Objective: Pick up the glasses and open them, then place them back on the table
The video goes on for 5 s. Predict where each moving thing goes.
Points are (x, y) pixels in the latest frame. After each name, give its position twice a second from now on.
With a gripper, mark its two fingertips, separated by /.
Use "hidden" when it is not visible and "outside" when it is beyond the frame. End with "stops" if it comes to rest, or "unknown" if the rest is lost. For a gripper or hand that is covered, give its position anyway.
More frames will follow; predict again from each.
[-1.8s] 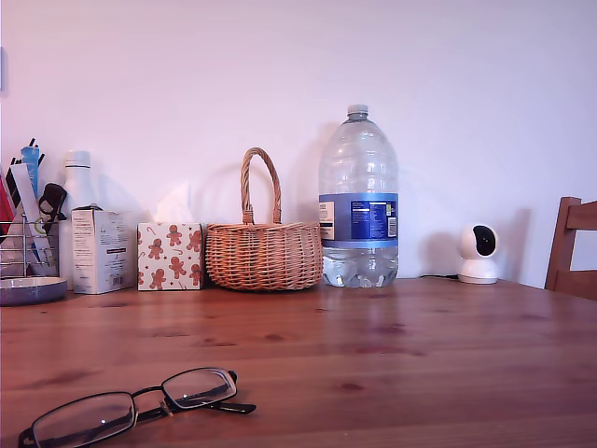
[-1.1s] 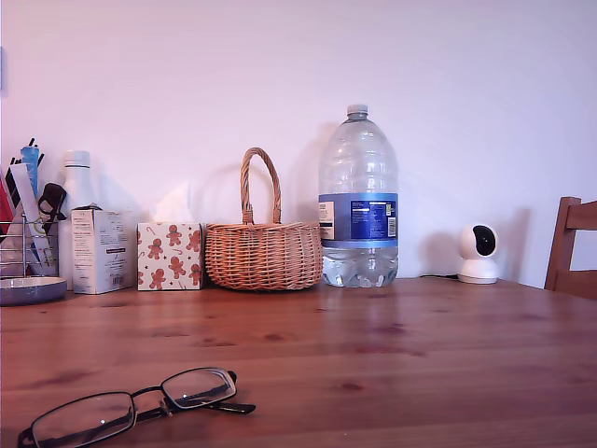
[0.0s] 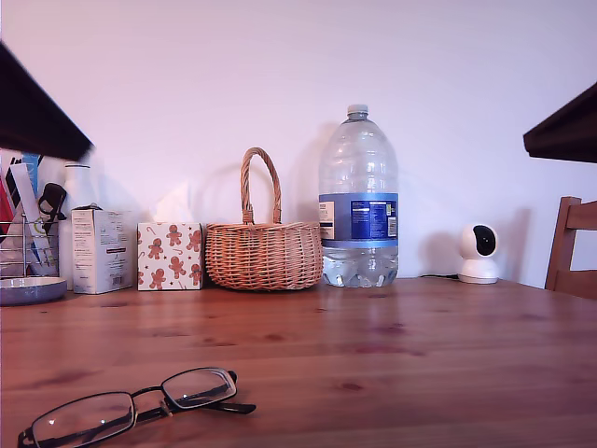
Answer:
black-framed glasses: (136, 410) (136, 410) (136, 410) (138, 410) (143, 409) (143, 409) (143, 409) (144, 408) (176, 393) (215, 319) (247, 212)
robot's left gripper: (82, 152)/(83, 151) (135, 228)/(144, 222) (134, 331)/(151, 333) (136, 381)/(152, 387) (147, 382)/(163, 388) (146, 415)/(161, 424) (157, 412)/(168, 418) (163, 414)/(164, 414) (159, 419)/(159, 419) (286, 290)/(286, 289) (271, 199)/(271, 198)
robot's right gripper: (530, 148)/(531, 149) (532, 151)/(533, 151) (536, 153)/(537, 154) (537, 153)/(537, 154) (538, 154)/(539, 155) (539, 155)/(540, 155) (539, 155)/(540, 155) (539, 155)/(540, 155) (539, 154)/(539, 155) (514, 126)/(515, 127) (486, 21)/(488, 36)

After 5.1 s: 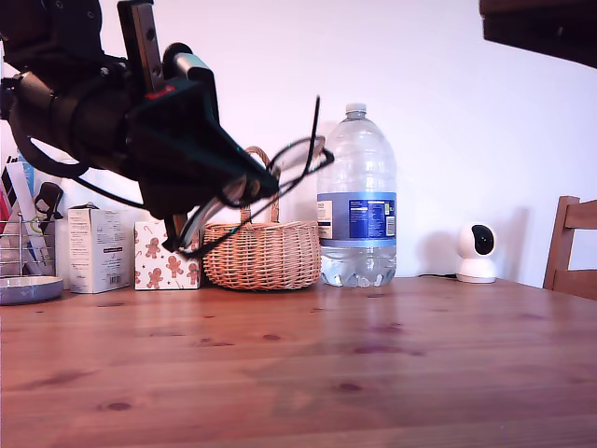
black-framed glasses: (253, 190) (259, 200) (263, 211) (264, 227) (266, 243) (269, 252) (273, 237) (257, 215) (249, 207) (254, 220) (260, 225)
robot's left gripper: (273, 187)/(273, 186) (280, 200)/(280, 199) (287, 213)/(287, 212) (282, 223)/(282, 222) (291, 248)/(291, 247) (289, 254)/(289, 253) (284, 233)/(284, 232) (268, 195)/(268, 194) (268, 218)/(268, 217) (273, 224)/(273, 223) (277, 224)/(277, 223)
robot's right gripper: (481, 10)/(483, 28) (424, 94)/(426, 94) (350, 126)/(357, 124) (347, 12)/(348, 31) (329, 91)/(329, 105) (331, 131)/(328, 140) (333, 150)/(329, 156) (345, 172)/(341, 175) (319, 143)/(325, 138) (313, 127)/(317, 124) (313, 126)/(316, 124)

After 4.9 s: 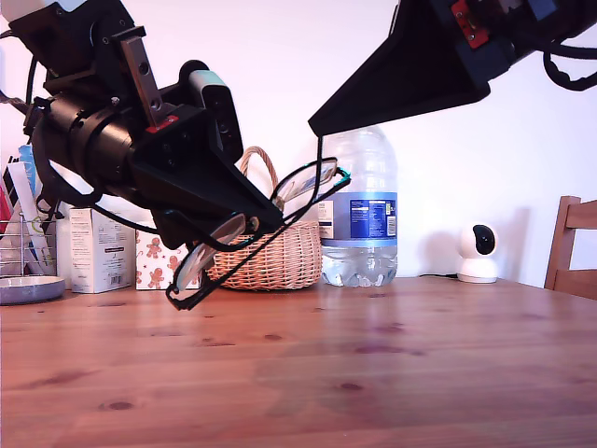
black-framed glasses: (259, 225) (260, 224) (261, 221) (259, 213) (263, 192) (275, 178) (285, 182) (280, 203) (274, 234) (278, 266) (279, 291)
robot's left gripper: (276, 224)/(276, 223) (278, 224)/(278, 223) (282, 215)/(282, 214) (276, 213)/(276, 212) (266, 173)/(266, 172) (268, 150)/(268, 149) (270, 147)/(269, 146) (265, 168)/(264, 168) (263, 199)/(263, 199) (266, 222)/(266, 221) (283, 260)/(283, 259)
robot's right gripper: (313, 126)/(316, 124) (316, 130)/(318, 129) (320, 134)/(321, 134) (332, 150)/(332, 150) (356, 181)/(356, 181) (355, 194)/(355, 194) (356, 196)/(351, 191) (356, 199)/(354, 188) (338, 157)/(348, 157) (301, 98)/(334, 133) (274, 147)/(312, 195)

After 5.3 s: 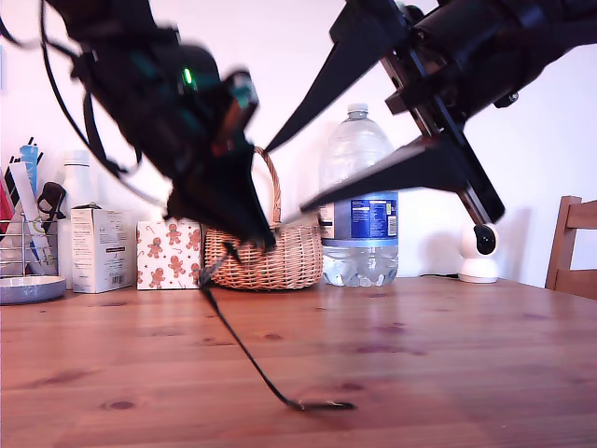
black-framed glasses: (271, 293) (283, 246) (298, 223) (311, 204) (325, 186) (331, 177) (338, 167) (338, 165) (328, 170) (318, 172) (316, 168)
robot's left gripper: (273, 250)/(273, 249) (286, 209)/(287, 209) (295, 171)/(296, 170) (307, 142)/(307, 142) (321, 134)/(321, 133) (323, 132)/(323, 131) (330, 117)/(331, 116) (334, 114)/(334, 113) (332, 115)/(333, 114) (323, 116)/(323, 116) (322, 108)/(322, 107)
robot's right gripper: (265, 154)/(298, 204) (263, 138)/(292, 185) (259, 129)/(284, 172) (275, 132)/(298, 174) (274, 129)/(296, 170) (273, 127)/(294, 166) (266, 111)/(283, 148) (274, 130)/(284, 149) (282, 145)/(284, 149) (287, 154)/(288, 157) (306, 185)/(307, 187)

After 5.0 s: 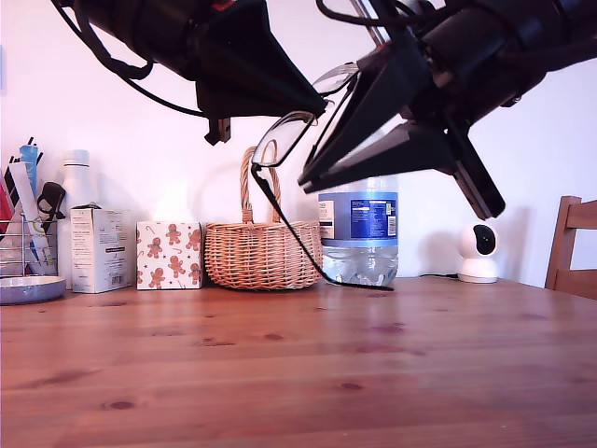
black-framed glasses: (316, 168) (314, 171) (312, 173) (311, 178) (310, 183) (307, 189) (297, 198) (287, 207) (278, 215) (268, 221) (257, 239)
robot's left gripper: (322, 108)/(322, 107) (316, 115)/(316, 114) (309, 119)/(309, 118) (305, 119)/(305, 118) (298, 122)/(298, 121) (296, 122)/(296, 121) (294, 130)/(294, 129) (280, 162)/(281, 161) (270, 179)/(271, 179) (264, 187)/(264, 187) (253, 213)/(253, 213)
robot's right gripper: (306, 185)/(307, 187) (326, 209)/(327, 211) (337, 218)/(339, 220) (362, 233)/(364, 233) (388, 238)/(389, 238) (401, 227)/(404, 227) (391, 230)/(419, 236) (421, 258)/(449, 262) (442, 215)/(443, 215) (530, 131)/(531, 131) outside

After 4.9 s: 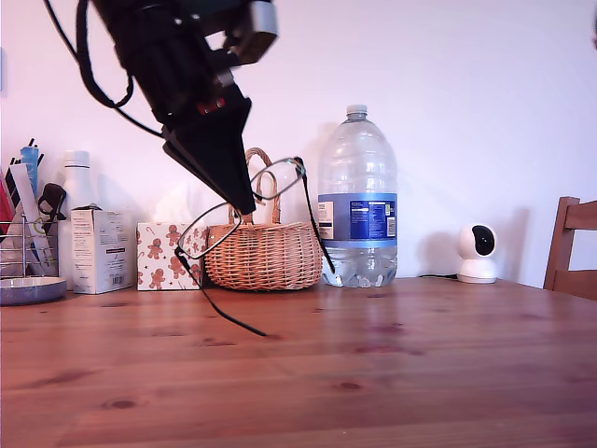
black-framed glasses: (252, 236) (277, 249) (264, 264) (279, 290) (300, 331) (296, 347) (294, 364) (300, 373) (307, 387) stops
robot's left gripper: (252, 209)/(252, 209) (268, 211)/(268, 211) (261, 214)/(262, 214) (282, 263)/(282, 263) (298, 372)/(298, 373) (315, 367)/(315, 367) (314, 393)/(314, 394) (320, 396)/(323, 399) (318, 390)/(328, 402) (322, 257)/(323, 257) (290, 196)/(290, 196)

